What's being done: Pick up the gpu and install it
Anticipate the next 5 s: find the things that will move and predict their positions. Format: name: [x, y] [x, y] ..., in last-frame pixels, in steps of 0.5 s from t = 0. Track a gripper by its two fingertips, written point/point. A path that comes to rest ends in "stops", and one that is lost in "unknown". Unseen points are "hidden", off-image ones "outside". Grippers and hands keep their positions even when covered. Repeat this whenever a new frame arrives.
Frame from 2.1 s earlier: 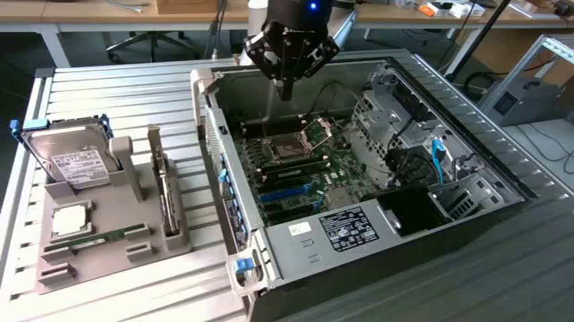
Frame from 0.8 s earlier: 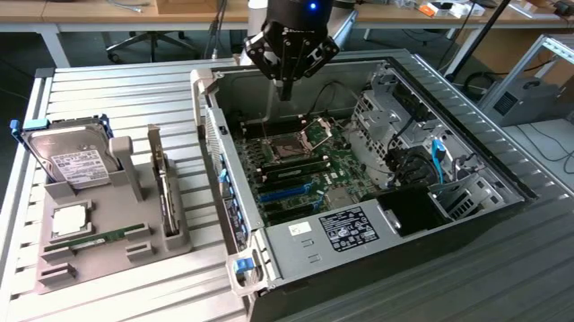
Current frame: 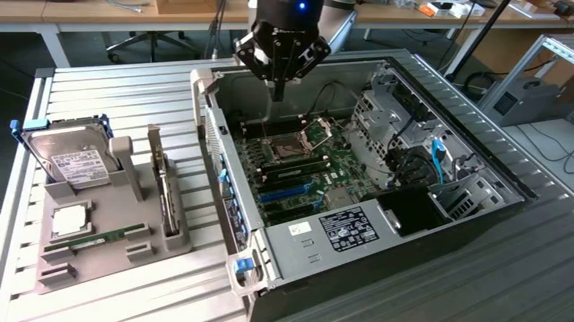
gripper: [277, 94]/[277, 94] [268, 95]/[268, 95] [259, 96]/[258, 96] [250, 97]/[249, 97] [239, 99]/[238, 99] [230, 100]/[230, 100] [220, 101]/[220, 101] [210, 102]/[209, 102] [193, 105]/[192, 105] [178, 107]/[178, 107] [167, 109]/[167, 109]

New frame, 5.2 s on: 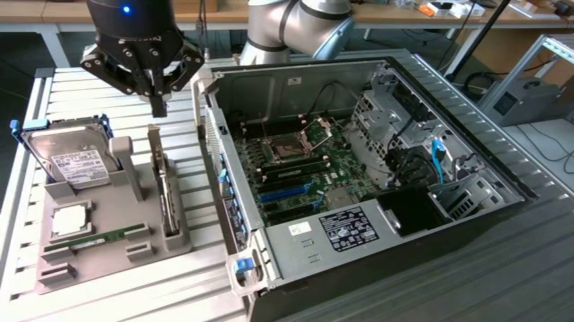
gripper: [163, 109]/[162, 109] [152, 111]/[151, 111] [148, 112]/[148, 112] [148, 113]/[147, 113] [147, 118]/[147, 118] [146, 124]/[146, 124] [146, 129]/[145, 129] [145, 133]/[145, 133] stops

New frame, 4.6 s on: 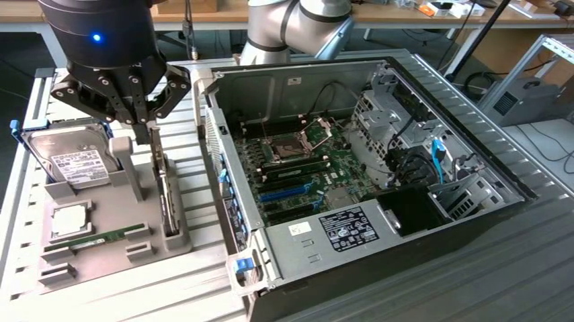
gripper: [145, 137]/[144, 137] [145, 137]/[144, 137] [154, 136]/[135, 138] [159, 135]/[130, 138] [160, 139]/[131, 142] [161, 144]/[133, 147] [162, 149]/[135, 152] [163, 154]/[137, 157] [165, 159]/[139, 163] stops

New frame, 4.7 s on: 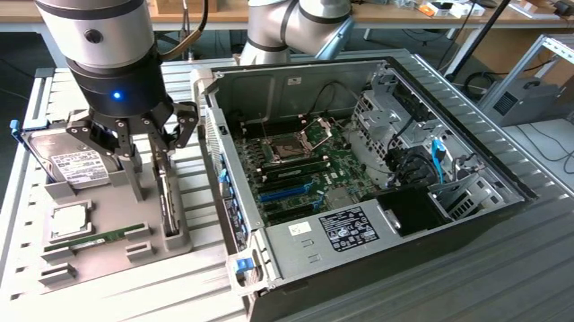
gripper: [165, 162]/[140, 165] [166, 162]/[140, 165] [169, 165]/[144, 168] [171, 170]/[146, 173] [172, 175]/[148, 179] [173, 179]/[150, 183] [174, 182]/[151, 185] [174, 183]/[151, 186] [175, 187]/[153, 191] [176, 191]/[154, 194] [177, 194]/[155, 197]

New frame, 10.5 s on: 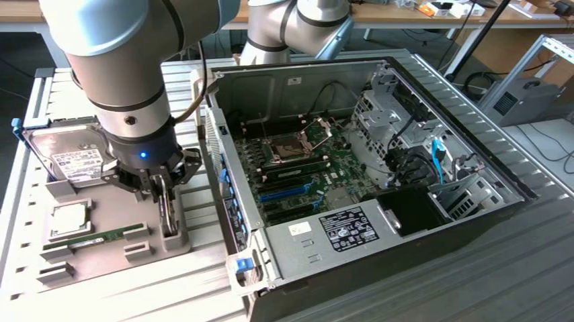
graphics card: [162, 186] [162, 183] [161, 181] [161, 181] [161, 180] [160, 178] [158, 171] [155, 163] [152, 152] [149, 142] [146, 133]
gripper: [171, 194]/[159, 196] [170, 192]/[158, 194] [169, 189]/[157, 191] [169, 189]/[157, 191] [169, 189]/[157, 191] [168, 186]/[157, 188] [166, 178]/[154, 180] [163, 167]/[150, 169] [160, 156]/[147, 159] [157, 146]/[143, 148] [154, 134]/[139, 136]

